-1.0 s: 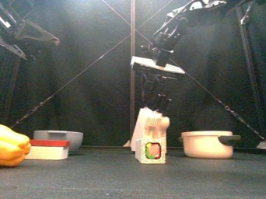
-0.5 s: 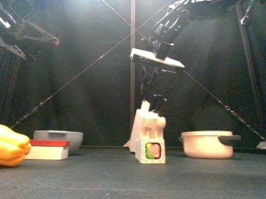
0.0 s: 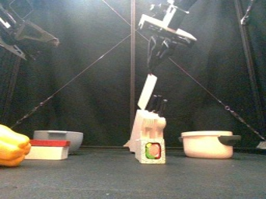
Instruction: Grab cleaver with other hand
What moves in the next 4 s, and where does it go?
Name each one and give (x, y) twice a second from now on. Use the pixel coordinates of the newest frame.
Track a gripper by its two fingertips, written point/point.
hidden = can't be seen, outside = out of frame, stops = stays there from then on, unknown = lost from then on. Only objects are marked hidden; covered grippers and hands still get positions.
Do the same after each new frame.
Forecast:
cleaver with black handle: (149, 85) (145, 63) (140, 41) (129, 22) (123, 4) (114, 1) (109, 0) stops
left gripper: (57, 41)/(55, 43) (58, 37)/(55, 41) (59, 30)/(58, 39) (59, 14)/(73, 36) (69, 1)/(81, 23) (76, 0)/(87, 17) (82, 0)/(88, 11) (84, 0)/(87, 6) (84, 1)/(86, 5)
right gripper: (149, 69)/(153, 71) (149, 43)/(153, 46) (147, 19)/(151, 23) (140, 7)/(143, 12) outside outside outside outside outside

